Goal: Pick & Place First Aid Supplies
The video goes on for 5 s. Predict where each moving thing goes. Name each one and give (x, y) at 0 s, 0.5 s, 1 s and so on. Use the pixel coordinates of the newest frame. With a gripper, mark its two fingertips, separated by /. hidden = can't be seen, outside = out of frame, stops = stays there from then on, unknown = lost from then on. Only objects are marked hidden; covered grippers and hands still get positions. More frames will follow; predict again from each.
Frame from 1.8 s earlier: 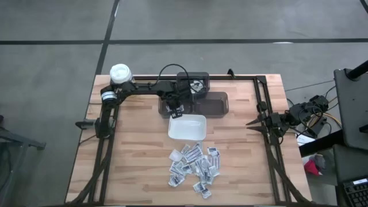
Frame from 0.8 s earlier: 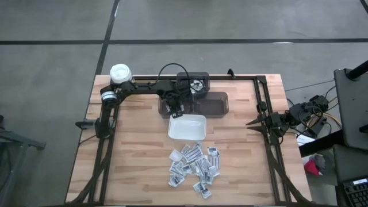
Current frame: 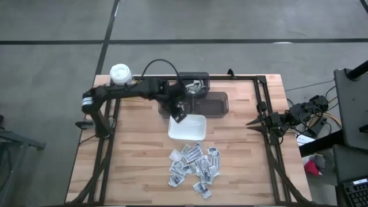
robot's left gripper: (175, 109)/(179, 114) (176, 147)/(182, 152) (177, 178)/(183, 182) (175, 182)/(180, 187) (177, 180)/(183, 184) (178, 177)/(183, 181) (174, 176)/(181, 179) (174, 178)/(181, 180) (175, 178)/(181, 180) (174, 176)/(180, 178) (174, 174)/(178, 176)

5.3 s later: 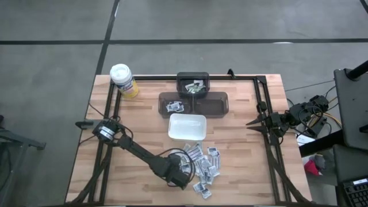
robot's left gripper: (173, 174)/(178, 175) (174, 173)/(179, 175) (174, 173)/(179, 175) (177, 173)/(178, 174) (178, 173)/(178, 173) (184, 173)/(184, 173) (188, 151)/(188, 151) (181, 115)/(181, 115) (176, 92)/(176, 92) (177, 91)/(177, 91) (175, 100)/(175, 100)

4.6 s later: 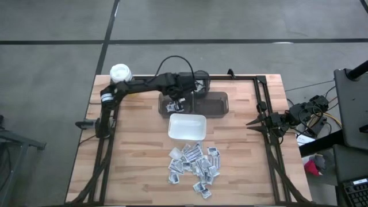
small blue-and-white wipe packet: (182, 99) (180, 103) (178, 106) stops
robot's left gripper: (177, 94)/(177, 94) (175, 100)/(175, 100) (175, 101)/(175, 101) (175, 100)/(177, 104) (172, 99)/(174, 103) (167, 123)/(171, 128) (160, 132)/(163, 135) (167, 134)/(168, 136) (172, 135)/(173, 136) (166, 139)/(168, 140) (175, 164)/(176, 165)

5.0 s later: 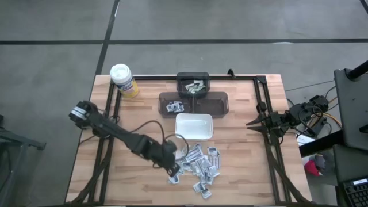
robot's left gripper: (175, 164)/(176, 165) (175, 185)/(176, 185) (175, 186)/(177, 187) (173, 184)/(175, 184) (172, 185)/(174, 185) (170, 185)/(175, 186) (172, 185)/(177, 186) (172, 183)/(175, 184) (174, 183)/(175, 183) (175, 184)/(175, 184) (185, 167)/(185, 167)

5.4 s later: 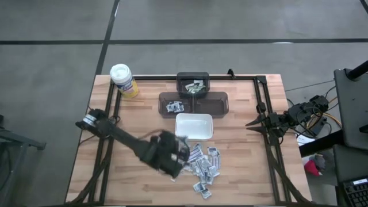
small blue-and-white wipe packet: hidden hidden (175, 91) (175, 97) (175, 99) (175, 99) (176, 102) (176, 105) stops
robot's left gripper: (178, 140)/(178, 140) (167, 99)/(167, 99) (168, 91)/(168, 91) (170, 98)/(170, 98) (170, 99)/(170, 99) (170, 100)/(170, 100) (170, 101)/(170, 101) (172, 103)/(172, 103) (170, 102)/(174, 104) (171, 117)/(176, 119) (168, 149)/(173, 149)
robot's right gripper: (246, 129)/(245, 127) (246, 128)/(246, 126) (245, 128)/(245, 126) (238, 120)/(238, 118) (236, 113)/(237, 111) (234, 117)/(234, 115) stops

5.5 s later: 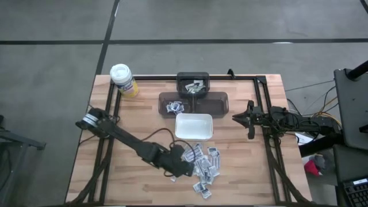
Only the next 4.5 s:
robot's left gripper: (186, 167)/(191, 169) (185, 162)/(190, 166) (184, 160)/(187, 165) (182, 160)/(185, 165) (183, 157)/(186, 162) (184, 160)/(186, 165) (183, 161)/(186, 164) (186, 162)/(186, 162) (190, 161)/(190, 161) (188, 160)/(188, 160)

